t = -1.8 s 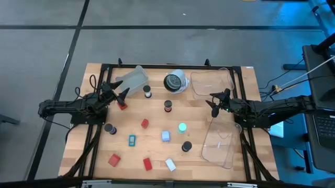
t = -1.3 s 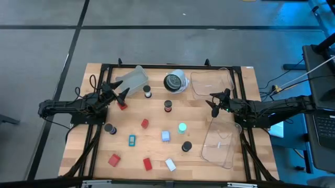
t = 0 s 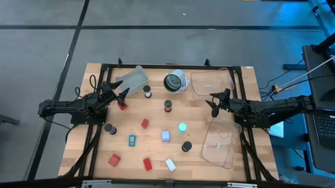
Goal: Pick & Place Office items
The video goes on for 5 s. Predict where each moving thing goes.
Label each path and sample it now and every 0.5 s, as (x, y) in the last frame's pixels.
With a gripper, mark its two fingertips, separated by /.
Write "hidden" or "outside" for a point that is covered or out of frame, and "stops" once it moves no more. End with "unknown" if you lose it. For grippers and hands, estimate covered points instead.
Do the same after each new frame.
robot's left gripper: (123, 81)/(130, 88) (123, 81)/(130, 88) (123, 81)/(130, 88) (123, 81)/(130, 88) (123, 81)/(130, 88) (123, 81)/(130, 88) (123, 81)/(130, 88) (123, 81)/(129, 88) (123, 81)/(129, 88) (123, 81)/(129, 86) (117, 78)/(124, 81)
robot's right gripper: (206, 100)/(210, 94) (206, 100)/(210, 94) (206, 100)/(210, 94) (206, 100)/(210, 94) (206, 100)/(210, 94) (206, 100)/(210, 94) (206, 100)/(210, 94) (206, 100)/(210, 94) (205, 98)/(209, 93) (207, 94)/(211, 90) (207, 93)/(211, 89)

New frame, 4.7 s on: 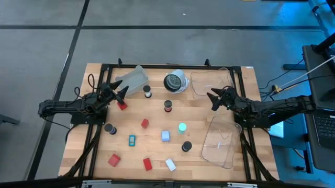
robot's left gripper: (122, 81)/(128, 86) (116, 77)/(124, 81) (114, 76)/(122, 80) (115, 77)/(123, 80) (115, 78)/(123, 81) stops
robot's right gripper: (207, 93)/(211, 89) (207, 93)/(210, 89) (206, 95)/(207, 90) (191, 108)/(192, 97) (179, 125)/(177, 113) (178, 135)/(175, 124) (180, 136)/(178, 125) (180, 134)/(178, 126) (178, 129)/(178, 123) (192, 100)/(194, 93) (207, 83)/(211, 78)

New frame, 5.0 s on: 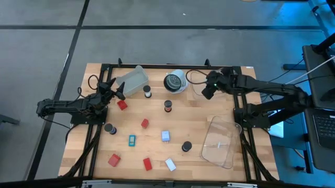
robot's left gripper: (116, 78)/(124, 82) (116, 78)/(124, 82) (116, 78)/(124, 82) (116, 78)/(124, 82) (116, 78)/(124, 82) (116, 78)/(124, 82) (119, 79)/(126, 84) (122, 81)/(129, 87) stops
robot's right gripper: (207, 83)/(211, 78) (211, 79)/(216, 76) (212, 77)/(218, 76) (212, 76)/(217, 75) (210, 74)/(218, 72) (201, 78)/(209, 74) (188, 95)/(194, 87) (176, 103)/(181, 94) (169, 105)/(176, 95) (169, 110)/(174, 100) (168, 107)/(174, 97)

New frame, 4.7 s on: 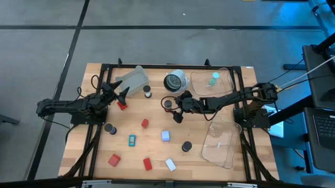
robot's right gripper: (169, 110)/(174, 99) (167, 111)/(172, 101) (167, 115)/(170, 103) (164, 111)/(167, 99) (162, 110)/(166, 98) (163, 109)/(166, 99) (163, 107)/(165, 101) (169, 100)/(172, 93) (197, 84)/(202, 79) (204, 78)/(211, 75) (201, 75)/(207, 74)

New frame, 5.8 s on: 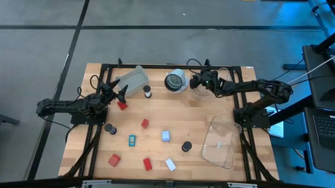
blue bottle with black cap: (186, 147) (186, 147) (186, 147) (186, 147) (186, 147) (186, 147) (186, 147) (186, 146) (187, 137) hidden hidden
robot's right gripper: (193, 75)/(200, 73) (188, 79)/(195, 74) (184, 122)/(185, 111) (180, 142)/(181, 129) (182, 150)/(183, 138) (184, 150)/(186, 137) (184, 151)/(186, 139) (185, 150)/(186, 141) (184, 142)/(187, 135) (202, 100)/(208, 95) (205, 81)/(211, 79)

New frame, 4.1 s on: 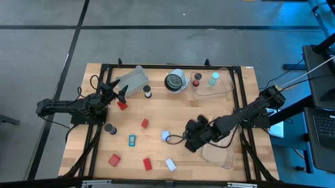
blue bottle with black cap: (187, 135) hidden hidden hidden hidden hidden (204, 80) stops
robot's left gripper: (120, 80)/(128, 85) (121, 81)/(129, 86) (121, 81)/(129, 86) (121, 81)/(129, 86) (123, 82)/(130, 87) (123, 82)/(130, 88) (125, 81)/(131, 88) (128, 98)/(133, 105) (133, 108)/(133, 117) (119, 101)/(129, 105) (115, 104)/(125, 101)
robot's right gripper: (186, 135)/(189, 129) (205, 91)/(211, 88) (204, 79)/(210, 77) (202, 80)/(208, 78) (201, 80)/(207, 78) (199, 82)/(206, 79) (201, 73)/(211, 69) (196, 80)/(204, 75) (194, 84)/(202, 79) (194, 86)/(202, 79) (193, 91)/(200, 83)

